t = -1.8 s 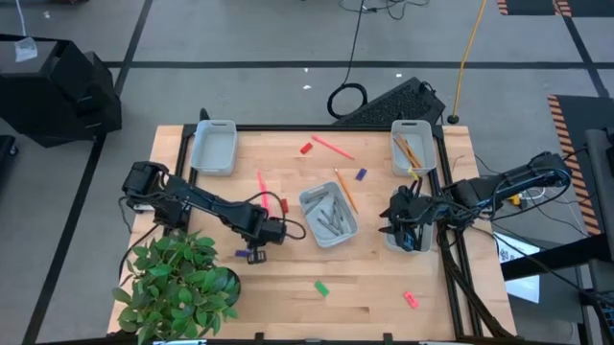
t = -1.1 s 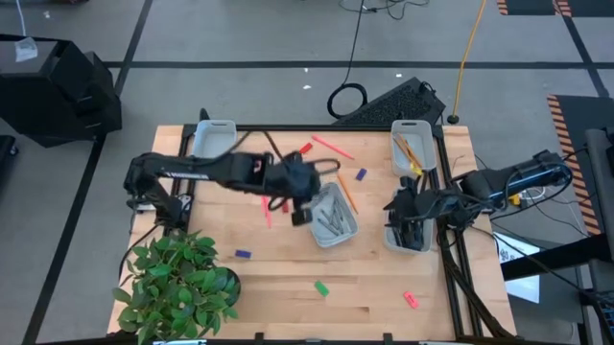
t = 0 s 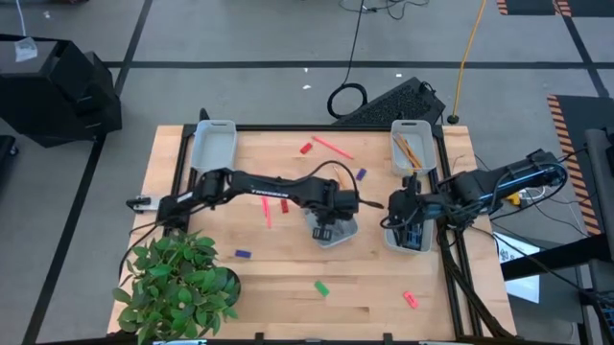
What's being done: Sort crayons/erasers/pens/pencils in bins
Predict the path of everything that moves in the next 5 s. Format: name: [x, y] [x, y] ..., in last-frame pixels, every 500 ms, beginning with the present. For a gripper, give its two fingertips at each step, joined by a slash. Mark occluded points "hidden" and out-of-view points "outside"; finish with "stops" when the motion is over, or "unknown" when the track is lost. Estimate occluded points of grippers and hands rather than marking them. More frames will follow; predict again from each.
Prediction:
red eraser: [306, 149] [306, 149] hidden hidden hidden [306, 149] hidden hidden hidden [301, 143] [296, 140]
robot's left gripper: [331, 214]/[331, 215] [327, 207]/[327, 215] [308, 150]/[316, 159] [293, 143]/[307, 152] [298, 142]/[308, 151] [292, 141]/[301, 150] [305, 144]/[309, 151] [308, 151]/[308, 151] [305, 151]/[305, 151] [295, 140]/[296, 141] [297, 127]/[298, 136]
robot's right gripper: [387, 225]/[388, 211] [387, 225]/[389, 211] [379, 217]/[381, 203] [375, 219]/[378, 205] [355, 195]/[362, 187] [332, 177]/[339, 171] [330, 173]/[338, 167] [329, 170]/[335, 166] [329, 170]/[335, 166] [329, 170]/[336, 167] [328, 175]/[334, 171]

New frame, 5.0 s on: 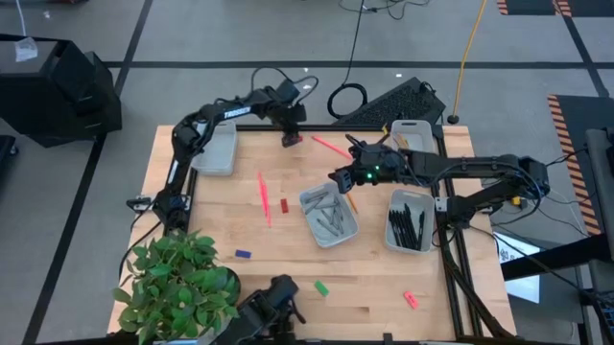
red eraser: [296, 140] [296, 140] [296, 141] [296, 141] hidden hidden [215, 147] [216, 144] [219, 143] [220, 147] [220, 151]
robot's left gripper: [297, 127]/[298, 136] [294, 135]/[295, 144] [292, 142]/[292, 145] [289, 142]/[289, 146] [278, 147]/[280, 151] [235, 136]/[239, 138] [216, 147]/[221, 148] [211, 143]/[216, 143] [215, 144]/[220, 143] [217, 148]/[223, 146] [213, 146]/[225, 143]
robot's right gripper: [328, 175]/[334, 171] [328, 179]/[334, 175] [330, 177]/[336, 172] [349, 160]/[354, 153] [356, 155]/[361, 146] [358, 159]/[362, 149] [364, 161]/[368, 151] [370, 161]/[374, 151] [373, 160]/[378, 150] [381, 161]/[385, 151] [383, 160]/[387, 150]

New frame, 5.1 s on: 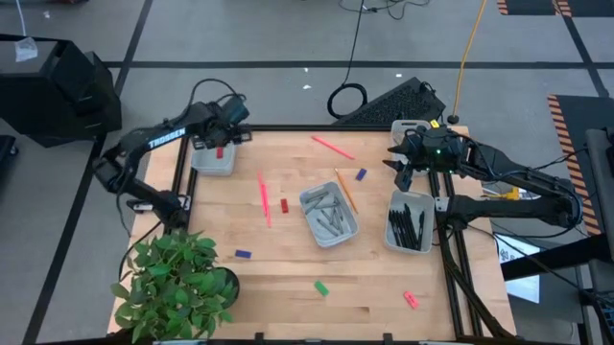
red eraser: [284, 205] [284, 205] [284, 205] [284, 205] [280, 206] [266, 208] [268, 208] [268, 207] hidden hidden hidden
pink pen: [262, 194] [262, 194] [262, 194] [262, 194] [259, 193] [247, 190] stops
pink pen: [267, 206] [267, 206] [267, 206] [267, 206] [263, 205] [246, 203] stops
robot's left gripper: [219, 144]/[232, 142] [258, 184]/[270, 183] [277, 202]/[289, 199] [279, 200]/[290, 194] [278, 212]/[288, 205] [257, 210]/[268, 205] [263, 209]/[272, 205] [265, 210]/[268, 209] [262, 183]/[265, 181] [220, 148]/[224, 147] [210, 152]/[213, 152]
robot's right gripper: [382, 160]/[387, 151] [379, 157]/[383, 146] [388, 169]/[393, 160] [386, 170]/[390, 161] [384, 169]/[388, 159] [385, 170]/[389, 160] [387, 172]/[391, 163] [388, 173]/[392, 163] [385, 170]/[388, 160] [372, 173]/[375, 163] [361, 165]/[368, 159]

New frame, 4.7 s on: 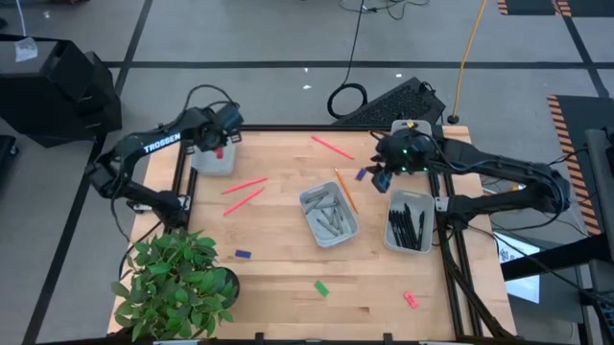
blue eraser: [361, 174] [361, 174] [361, 174] [361, 174] [361, 174] [360, 173] [359, 172] hidden hidden [318, 139] [318, 134]
robot's left gripper: [211, 144]/[215, 143] [212, 158]/[215, 158] [208, 158]/[219, 157] [204, 160]/[221, 161] [203, 161]/[220, 162] [202, 162]/[219, 165] [202, 162]/[219, 165] [208, 157]/[224, 160] [246, 142]/[254, 147] [281, 127]/[280, 139] [312, 136]/[311, 152]
robot's right gripper: [365, 169]/[370, 160] [356, 168]/[365, 165] [341, 159]/[350, 157] [352, 165]/[364, 166] [355, 171]/[367, 175] [355, 169]/[366, 174] [353, 169]/[361, 173] [356, 168]/[357, 168] [318, 132]/[319, 132] [318, 141]/[318, 140] [318, 129]/[317, 128]

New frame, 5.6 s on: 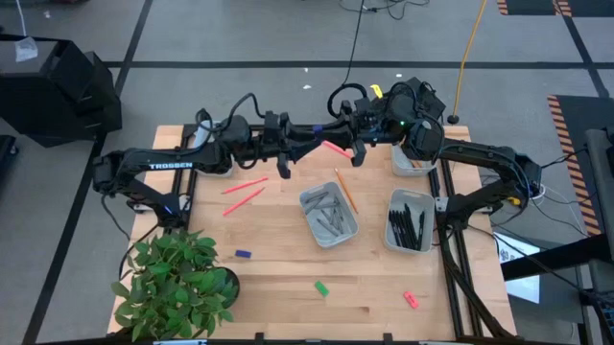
blue eraser: [318, 132] [318, 131] [318, 129] [317, 130] [317, 132] [316, 138] [316, 145] [316, 145] hidden hidden hidden
robot's left gripper: [321, 136]/[321, 142] [321, 135]/[321, 139] [320, 134]/[321, 138] [322, 136]/[323, 140] [324, 137]/[324, 141] [324, 147]/[325, 150] [325, 149]/[325, 153] [325, 151]/[325, 152] [303, 148]/[303, 148] [221, 159]/[222, 159] [215, 163]/[216, 163]
robot's right gripper: [316, 132]/[316, 131] [316, 131]/[316, 130] [316, 128]/[316, 127] [315, 129]/[315, 128] [315, 131]/[315, 130] [314, 141]/[314, 139] [314, 147]/[314, 146] [314, 147]/[314, 146] [327, 136]/[328, 123] [334, 141]/[336, 129] [335, 159]/[336, 148]

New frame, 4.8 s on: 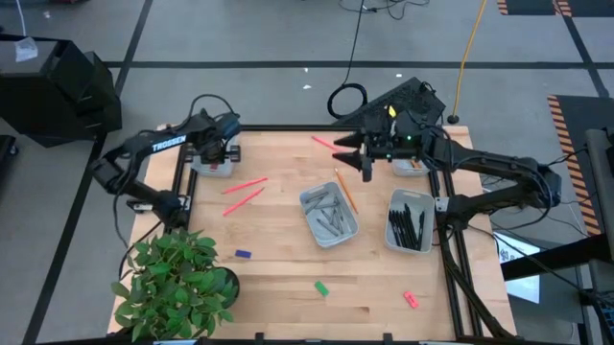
robot's left gripper: [213, 163]/[214, 163] [212, 166]/[215, 166] [219, 158]/[229, 158] [251, 207]/[258, 213] [247, 243]/[245, 259] [244, 249]/[243, 261] [244, 246]/[245, 255] [246, 247]/[245, 257] [242, 248]/[242, 259] [245, 245]/[244, 254] [247, 241]/[247, 248]
robot's right gripper: [333, 152]/[334, 141] [341, 164]/[341, 152] [347, 168]/[347, 155] [347, 175]/[346, 162] [357, 189]/[358, 175] [360, 199]/[362, 184] stops

